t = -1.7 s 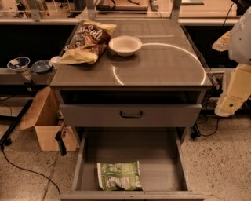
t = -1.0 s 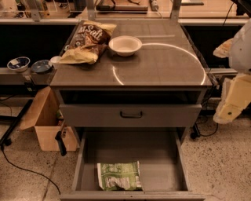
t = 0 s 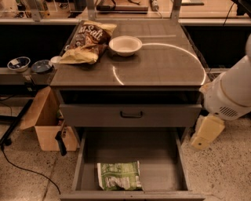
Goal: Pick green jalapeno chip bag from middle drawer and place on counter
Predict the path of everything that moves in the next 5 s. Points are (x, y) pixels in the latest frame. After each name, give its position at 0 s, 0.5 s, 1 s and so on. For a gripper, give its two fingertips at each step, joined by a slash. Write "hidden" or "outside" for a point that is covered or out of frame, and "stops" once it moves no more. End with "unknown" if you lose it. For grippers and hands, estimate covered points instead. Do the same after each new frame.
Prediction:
robot gripper with yellow fingers: (195, 147)/(201, 90) (187, 154)/(188, 99) (178, 161)/(176, 108) (177, 165)/(172, 111) (191, 161)/(186, 102) (187, 163)/(182, 105) (175, 168)/(172, 114) (163, 173)/(162, 124) (154, 178)/(155, 132) (148, 181)/(150, 136) (147, 181)/(149, 137)

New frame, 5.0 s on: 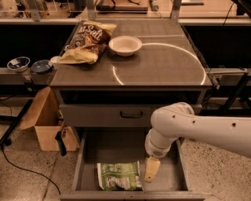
robot gripper with yellow fingers: (147, 181)/(149, 137) (143, 180)/(144, 138) (138, 178)/(138, 139) (134, 179)/(134, 141) (133, 182)/(133, 144) (133, 183)/(134, 147) (133, 184)/(135, 149) (134, 185)/(136, 151) (132, 189)/(134, 155) (131, 192)/(133, 158) (131, 191)/(133, 157)

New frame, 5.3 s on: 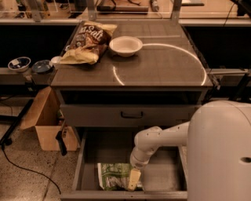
robot gripper with yellow fingers: (131, 190)/(133, 156) (131, 191)/(132, 158) (130, 193)/(132, 160) (129, 195)/(132, 162) (129, 196)/(131, 163) (128, 195)/(131, 165) (129, 191)/(131, 169) (128, 191)/(131, 169) (129, 187)/(131, 171) (130, 182)/(131, 174) (130, 181)/(131, 175)

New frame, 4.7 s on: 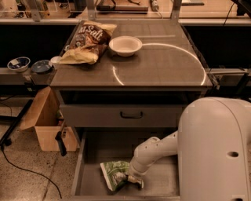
green jalapeno chip bag: (121, 175) (122, 176) (122, 178) (124, 177) (121, 179) (119, 169) (116, 159) (114, 147) (113, 135) (112, 124) (111, 112)
robot gripper with yellow fingers: (130, 180)/(131, 175) (130, 181)/(131, 176) (131, 182)/(132, 177) (132, 181)/(133, 175) (134, 179)/(133, 171) (131, 169)/(131, 160) (129, 158)/(128, 149) (126, 146)/(125, 137) (126, 133)/(125, 124) (127, 121)/(126, 111) (128, 110)/(126, 99)

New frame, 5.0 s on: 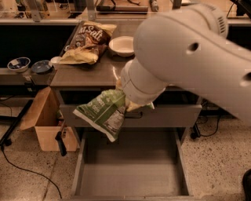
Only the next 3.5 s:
green jalapeno chip bag: (111, 112) (113, 92) (114, 72) (115, 58) (118, 53) (120, 48) stops
robot gripper with yellow fingers: (128, 110)/(126, 99) (129, 90)/(127, 79) (129, 70)/(127, 60) (130, 55)/(128, 45) (132, 50)/(130, 40) (133, 44)/(132, 35) stops

